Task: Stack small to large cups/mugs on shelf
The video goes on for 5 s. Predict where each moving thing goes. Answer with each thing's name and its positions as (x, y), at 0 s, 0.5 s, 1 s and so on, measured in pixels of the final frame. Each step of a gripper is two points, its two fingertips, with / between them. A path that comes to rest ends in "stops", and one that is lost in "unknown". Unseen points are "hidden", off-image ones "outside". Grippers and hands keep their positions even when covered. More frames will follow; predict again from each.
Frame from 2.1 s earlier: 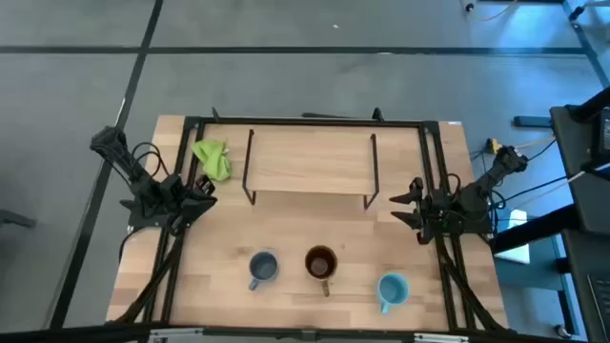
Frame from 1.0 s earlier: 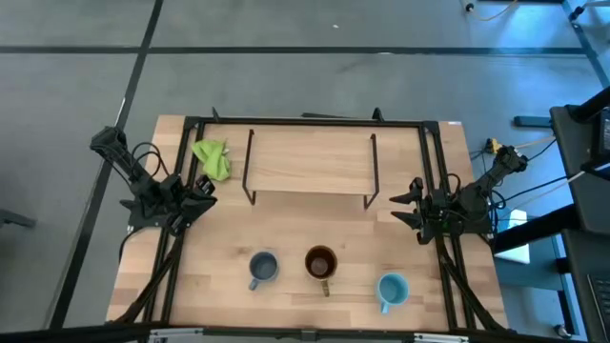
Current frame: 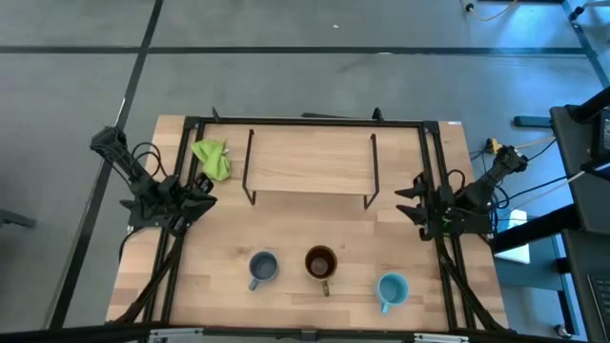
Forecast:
robot's left gripper: (216, 200)/(215, 203) (217, 201)/(215, 204) (217, 201)/(215, 204) (217, 201)/(215, 204) (219, 203)/(217, 206) (218, 207)/(216, 210) (213, 204)/(211, 207) (217, 204)/(215, 207) (229, 206)/(228, 209) (234, 232)/(233, 234) (233, 233)/(231, 235)
robot's right gripper: (397, 205)/(395, 192) (398, 204)/(397, 190) (398, 204)/(397, 190) (413, 183)/(414, 167) (389, 201)/(391, 185) (369, 253)/(369, 238) (318, 209)/(320, 195) (297, 207)/(303, 195) (272, 228)/(280, 219) (277, 254)/(283, 243) (332, 248)/(341, 237)

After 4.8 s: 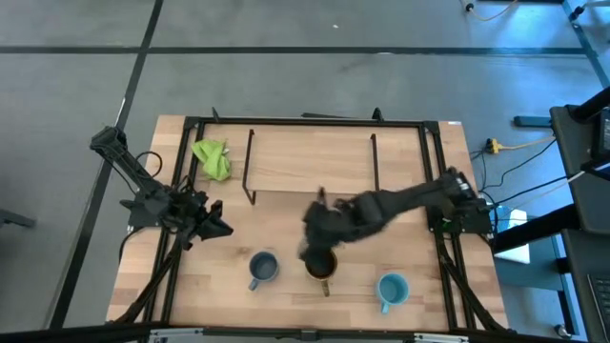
brown ceramic mug: (321, 265) (321, 265) (321, 265) (321, 265) (320, 264) (320, 263) (319, 262) (320, 260) (322, 259) (325, 257) (324, 242)
robot's right gripper: (313, 245)/(320, 233) (343, 249)/(353, 239) (334, 258)/(345, 250) (328, 258)/(339, 251) (329, 257)/(340, 250) (330, 255)/(336, 254) (331, 256)/(335, 255) (331, 254)/(334, 253) (331, 255)/(334, 254) (338, 249)/(341, 248) (345, 238)/(347, 237)

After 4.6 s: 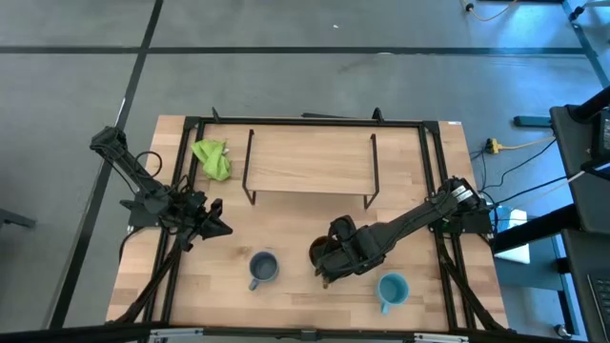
brown ceramic mug: (325, 256) (324, 239) (323, 221) (322, 203) (337, 182) (351, 166) (356, 168) (350, 165) stops
robot's right gripper: (339, 247)/(342, 246) (342, 236)/(344, 235) (338, 225)/(340, 224) (337, 194)/(339, 193) (342, 175)/(344, 174) (369, 161)/(371, 160) (370, 159)/(372, 158) (360, 155)/(363, 154) (363, 155)/(366, 154) (362, 155)/(365, 154) (359, 150)/(361, 149)

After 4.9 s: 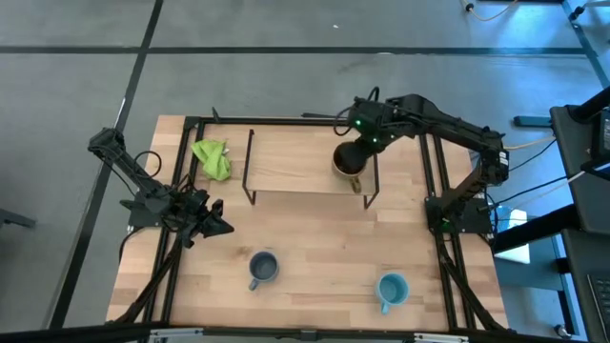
robot's right gripper: (359, 151)/(361, 150) (357, 152)/(359, 150) (358, 153)/(360, 151) (359, 150)/(361, 148) (358, 150)/(360, 148) (356, 150)/(359, 147) (357, 150)/(359, 147) (356, 151)/(360, 146) (360, 140)/(365, 135) (359, 170)/(364, 164) (386, 253)/(390, 246)

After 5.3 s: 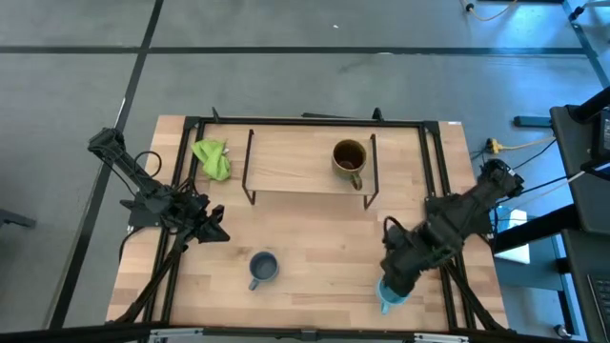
light blue mug: (392, 291) (392, 291) (392, 291) (392, 291) (386, 291) (381, 292) (376, 293) (349, 275) (327, 263) (322, 267) (318, 261)
robot's right gripper: (409, 274)/(414, 267) (404, 290)/(411, 285) (402, 285)/(409, 281) (401, 282)/(408, 278) (398, 288)/(404, 285) (400, 287)/(402, 285) (384, 283)/(385, 282) (350, 260)/(351, 258) (339, 253)/(340, 251) (328, 260)/(329, 258) (327, 248)/(328, 246)

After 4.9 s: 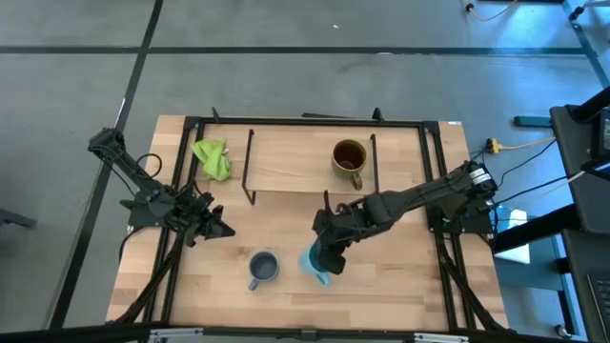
light blue mug: (317, 260) (320, 265) (323, 271) (322, 271) (318, 267) (322, 275) (324, 275) stops
robot's right gripper: (324, 248)/(325, 246) (327, 255)/(328, 253) (327, 259)/(327, 256) (326, 259)/(327, 257) (323, 256)/(323, 254) (326, 264)/(327, 262) (328, 261)/(329, 259) (331, 259)/(332, 257) (332, 259)/(332, 257) (331, 263)/(334, 257) (323, 243)/(326, 235)

